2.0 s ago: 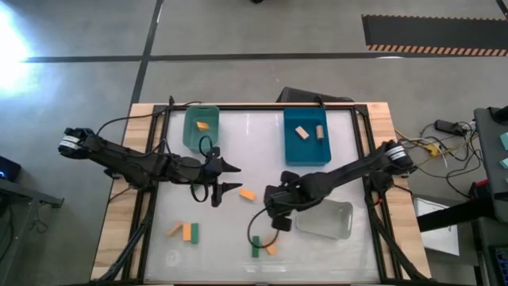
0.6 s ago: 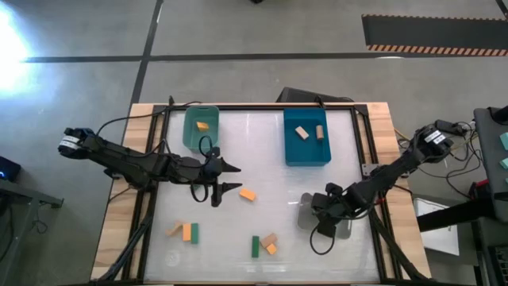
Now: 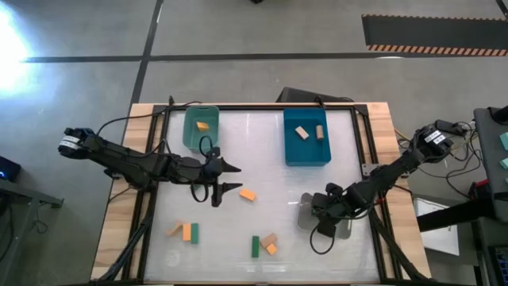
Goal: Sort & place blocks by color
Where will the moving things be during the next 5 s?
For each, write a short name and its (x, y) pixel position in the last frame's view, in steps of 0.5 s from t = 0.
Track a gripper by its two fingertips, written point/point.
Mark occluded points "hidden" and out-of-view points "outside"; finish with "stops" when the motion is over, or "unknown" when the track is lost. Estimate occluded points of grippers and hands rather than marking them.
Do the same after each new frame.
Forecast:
orange block: (248, 195) (248, 195) (248, 195) (248, 195) (248, 195) (248, 195) (248, 196) (244, 193) (231, 172) (214, 141) hidden
robot's left gripper: (241, 171)/(242, 183) (241, 171)/(242, 184) (244, 186)/(244, 199) (249, 192)/(248, 202) (249, 188)/(248, 200) (251, 189)/(250, 202) (251, 192)/(249, 201) (249, 192)/(249, 198) (234, 167)/(234, 173) (210, 137)/(212, 142) (198, 125)/(201, 129)
robot's right gripper: (318, 218)/(319, 211) (314, 221)/(315, 213) (306, 209)/(306, 203) (307, 206)/(307, 201) (309, 207)/(309, 197) stops

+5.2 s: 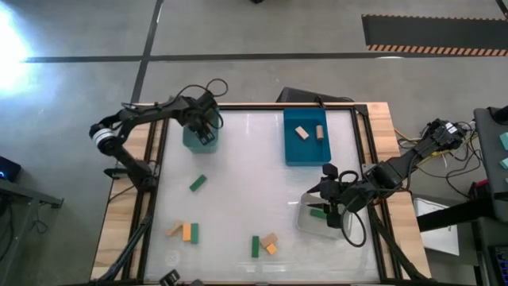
green block: (198, 183) (198, 183) (198, 183) (198, 183) (198, 183) (198, 183) hidden hidden hidden hidden (255, 169)
robot's left gripper: (201, 126)/(204, 131) (203, 128)/(206, 133) (203, 126)/(207, 132) (214, 128)/(218, 134) (221, 159)/(224, 167) (197, 178)/(202, 183) (194, 179)/(199, 185) (197, 180)/(202, 186) (198, 182)/(201, 185) (225, 172)/(227, 176) (254, 166)/(254, 171)
robot's right gripper: (309, 205)/(308, 194) (309, 205)/(308, 194) (309, 205)/(308, 194) (308, 202)/(307, 190) (307, 201)/(307, 189) (306, 201)/(306, 190) (306, 201)/(306, 190) (306, 201)/(306, 190) (306, 201)/(306, 190) (299, 203)/(298, 191) (293, 197)/(293, 185)

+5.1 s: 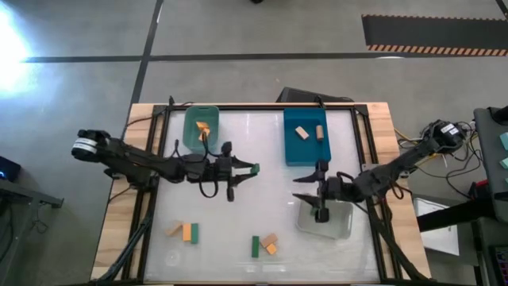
green block: (255, 169) (274, 175) (288, 180) (292, 180) (292, 181) (297, 181) (303, 183) hidden (329, 222) (325, 228) (325, 228)
robot's left gripper: (257, 167)/(257, 172) (276, 173)/(276, 179) (290, 177)/(290, 183) (293, 178)/(293, 184) (293, 176)/(293, 187) (280, 170)/(281, 184) (256, 152)/(259, 166) (234, 132)/(240, 145) (234, 131)/(240, 144) (239, 138)/(244, 150) (242, 153)/(246, 165)
robot's right gripper: (292, 193)/(293, 181) (289, 183)/(290, 171) (289, 186)/(290, 174) (289, 185)/(290, 175) (289, 183)/(290, 177) (294, 182)/(295, 177) (310, 195)/(311, 191) (324, 219)/(326, 214) (321, 220)/(324, 212) (318, 217)/(320, 209) (296, 207)/(298, 198)

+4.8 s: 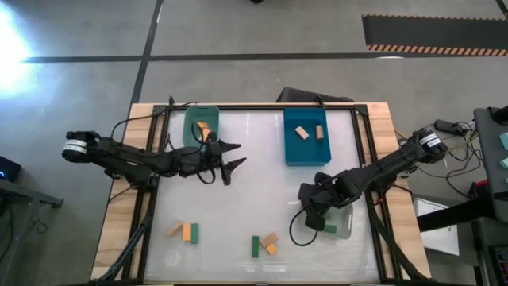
plain wooden block: (268, 240) (268, 240) (268, 240) (268, 240) (268, 240) (268, 240) (268, 233) (274, 188) (297, 136) (310, 120) (309, 120)
robot's left gripper: (242, 146)/(246, 158) (243, 158)/(246, 171) (243, 166)/(245, 179) (243, 172)/(244, 185) stops
robot's right gripper: (306, 209)/(308, 201) (283, 214)/(282, 203) (278, 237)/(273, 224) (276, 244)/(271, 233) (274, 243)/(269, 231) (273, 239)/(270, 233) (273, 233)/(271, 227) (279, 191)/(278, 185) (299, 136)/(302, 131) (314, 122)/(318, 119) (311, 123)/(315, 121)

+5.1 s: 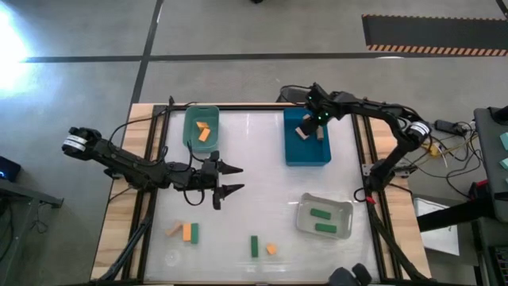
robot's left gripper: (243, 171)/(244, 184) (243, 171)/(244, 184) (243, 169)/(246, 180) (230, 177)/(236, 184) (213, 191)/(220, 198) (197, 224)/(205, 230) (192, 236)/(201, 243) (192, 233)/(202, 241) (201, 233)/(210, 241) (202, 231)/(211, 240) (194, 232)/(202, 241)
robot's right gripper: (310, 123)/(314, 121) (308, 123)/(314, 119) (303, 123)/(308, 119) (294, 140)/(298, 134) (292, 159)/(295, 153) (291, 167)/(294, 160) stops

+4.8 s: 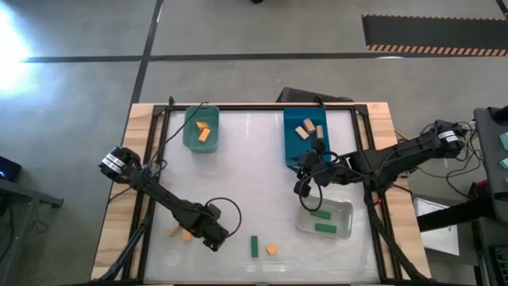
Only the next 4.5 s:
robot's left gripper: (200, 232)/(208, 240) (195, 226)/(201, 236) (198, 226)/(198, 227) (206, 225)/(206, 225) (209, 228)/(209, 228) (209, 229)/(214, 234) (206, 230)/(213, 235) (206, 231)/(213, 237) (206, 233)/(215, 240) (207, 228)/(210, 231)

